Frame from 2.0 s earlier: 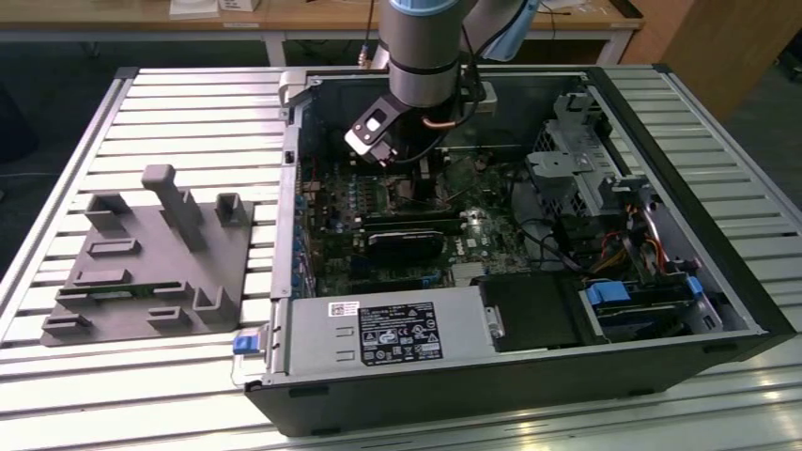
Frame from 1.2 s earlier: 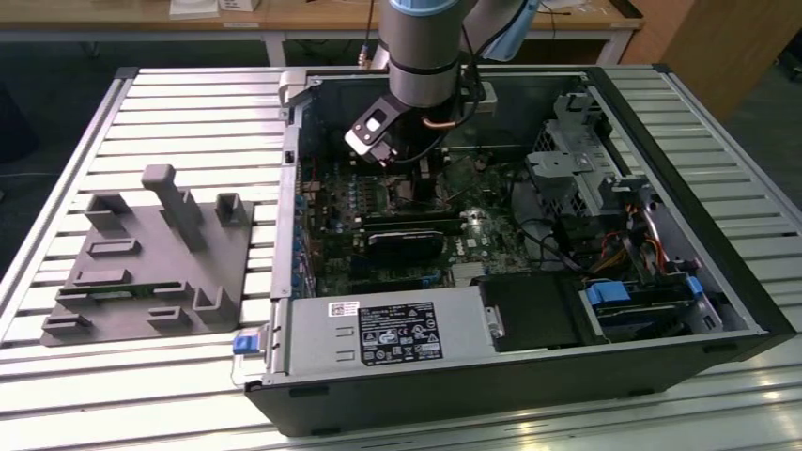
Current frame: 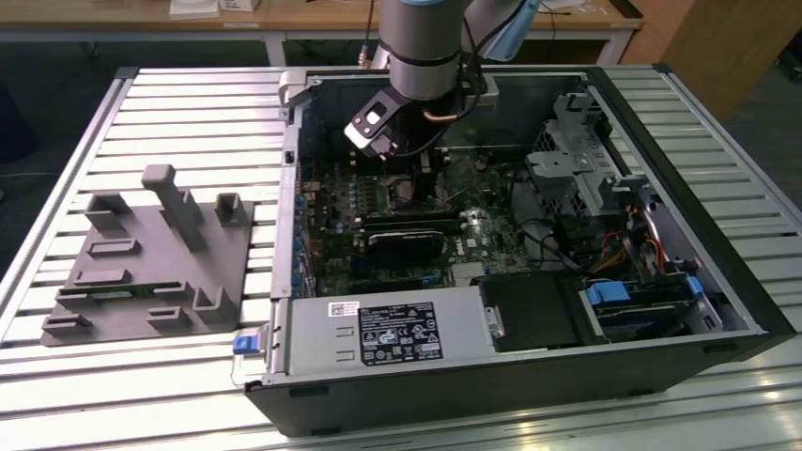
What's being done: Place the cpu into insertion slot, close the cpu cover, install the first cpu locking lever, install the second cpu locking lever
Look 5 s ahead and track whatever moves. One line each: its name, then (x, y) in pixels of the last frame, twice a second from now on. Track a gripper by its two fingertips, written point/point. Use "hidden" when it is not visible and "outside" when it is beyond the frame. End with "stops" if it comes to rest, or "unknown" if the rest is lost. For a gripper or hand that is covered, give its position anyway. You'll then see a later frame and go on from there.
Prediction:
gripper: (420, 209)/(416, 183) (420, 209)/(416, 184) (419, 205)/(417, 189) (418, 199)/(418, 196) (418, 197)/(418, 197) (417, 198)/(417, 197) (417, 199)/(416, 199) (416, 199)/(416, 199) (416, 199)/(416, 199) (417, 197)/(417, 197) (418, 190)/(418, 190)

